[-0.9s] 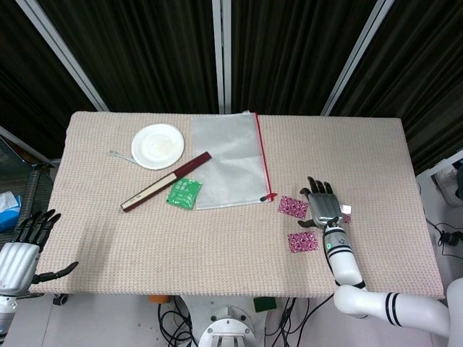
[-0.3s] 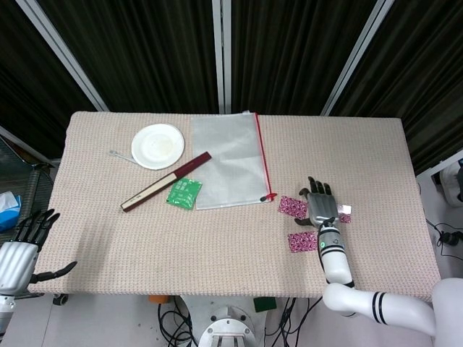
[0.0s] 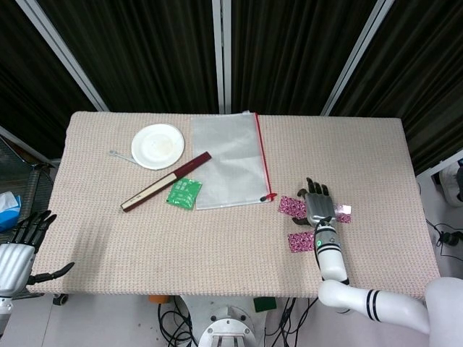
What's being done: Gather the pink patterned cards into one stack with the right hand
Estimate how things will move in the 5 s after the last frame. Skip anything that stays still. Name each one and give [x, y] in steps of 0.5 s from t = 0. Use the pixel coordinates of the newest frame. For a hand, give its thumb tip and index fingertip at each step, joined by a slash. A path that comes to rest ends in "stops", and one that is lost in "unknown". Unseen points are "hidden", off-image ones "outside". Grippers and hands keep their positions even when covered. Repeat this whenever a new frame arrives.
pink patterned card: [293, 207] [292, 207] [298, 204] [323, 207] [338, 213] stops
left robot hand: [74, 263]/[56, 215] [73, 264]/[56, 216] [75, 265]/[58, 216] [81, 264]/[64, 216] [82, 265]/[67, 217] [81, 265]/[65, 217] [81, 265]/[66, 217] [81, 266]/[65, 218] [78, 266]/[62, 218] stops
right robot hand: [292, 219]/[298, 194] [291, 218]/[296, 197] [297, 214]/[302, 194] [324, 217]/[323, 197] [340, 222]/[339, 202] [340, 223]/[337, 202] [331, 229]/[327, 205] [318, 242]/[312, 217] [306, 255]/[298, 230] [304, 253]/[298, 230] [308, 248]/[306, 230]

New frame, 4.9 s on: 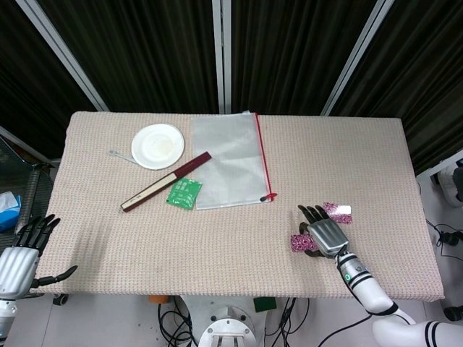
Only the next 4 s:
pink patterned card: [305, 242] [325, 226] [337, 215] stops
right robot hand: [305, 252]/[302, 233] [324, 235]/[324, 217] [335, 224]/[337, 206] [334, 222]/[336, 203] [334, 224]/[335, 201] [334, 224]/[334, 201] [330, 224]/[331, 202] [330, 225]/[332, 201] [332, 226]/[331, 189]

